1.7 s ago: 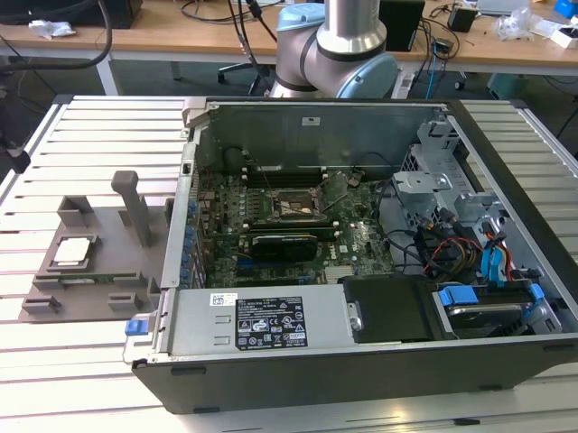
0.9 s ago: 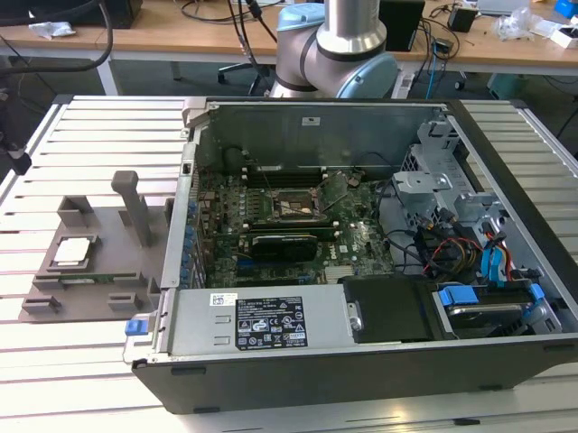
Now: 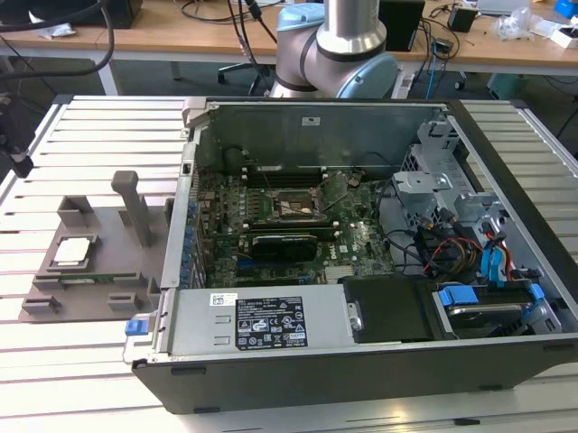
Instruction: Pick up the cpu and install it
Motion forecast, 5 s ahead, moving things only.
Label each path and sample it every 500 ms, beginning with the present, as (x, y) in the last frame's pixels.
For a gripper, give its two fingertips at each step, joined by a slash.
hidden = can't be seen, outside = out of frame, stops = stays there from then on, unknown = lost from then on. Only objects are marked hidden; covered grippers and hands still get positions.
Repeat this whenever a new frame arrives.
gripper: (28, 178)/outside (29, 180)/outside (30, 181)/outside (31, 182)/outside (33, 185)/outside (37, 194)/outside (36, 198)/outside (36, 200)/outside (36, 200)/outside (36, 202)/outside (42, 197)/outside

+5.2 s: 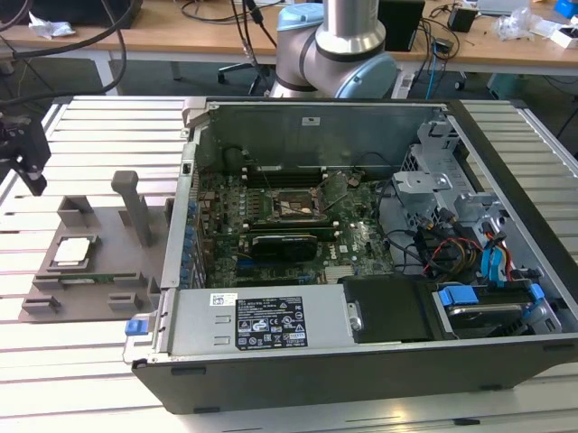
gripper: (42, 196)/outside (51, 201)/(3, 203) (61, 207)/(14, 210) (66, 211)/(19, 215) (68, 214)/(22, 218) (71, 218)/(25, 222) (72, 221)/(27, 225) (74, 224)/(29, 227) (75, 226)/(31, 229) stops

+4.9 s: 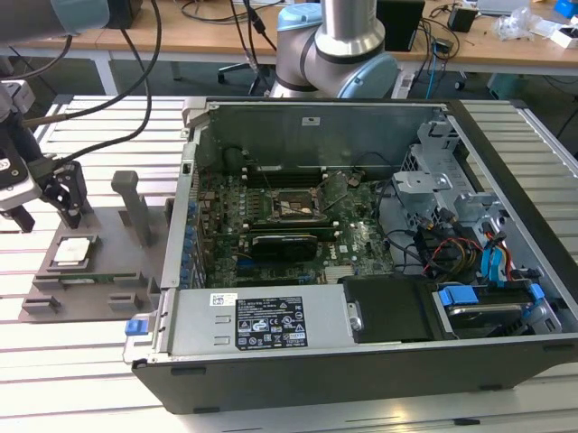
gripper: (77, 229)/(33, 232) (78, 230)/(34, 234) (79, 232)/(36, 236) (80, 233)/(36, 237) (80, 234)/(37, 238) (82, 237)/(40, 241) (86, 242)/(44, 245) (91, 247)/(50, 251) (93, 251)/(53, 254) stops

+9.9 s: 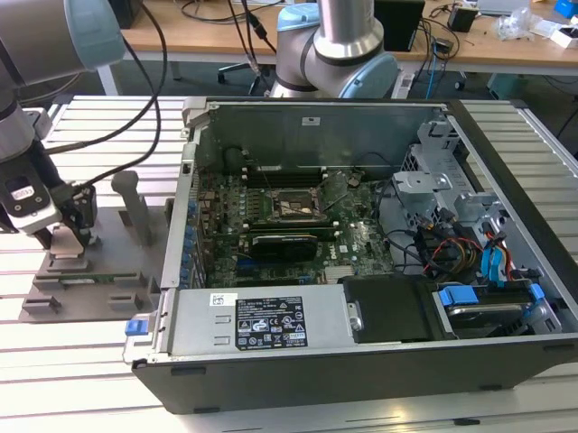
gripper: (87, 246)/(53, 249) (85, 243)/(51, 246) (84, 242)/(50, 245) (84, 242)/(50, 245) (84, 241)/(49, 244) (83, 239)/(48, 242) (81, 237)/(47, 241) (80, 236)/(46, 239) (79, 233)/(44, 236) stops

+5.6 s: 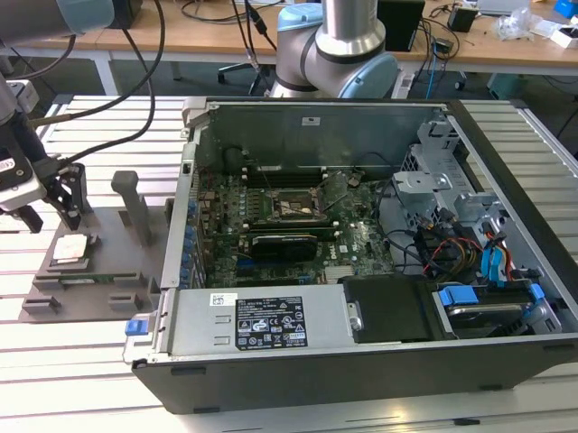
gripper: (77, 230)/(41, 233) (79, 229)/(38, 233) (82, 234)/(42, 238) (85, 239)/(45, 243) (87, 244)/(48, 248) (89, 248)/(51, 252) (91, 250)/(53, 254) stops

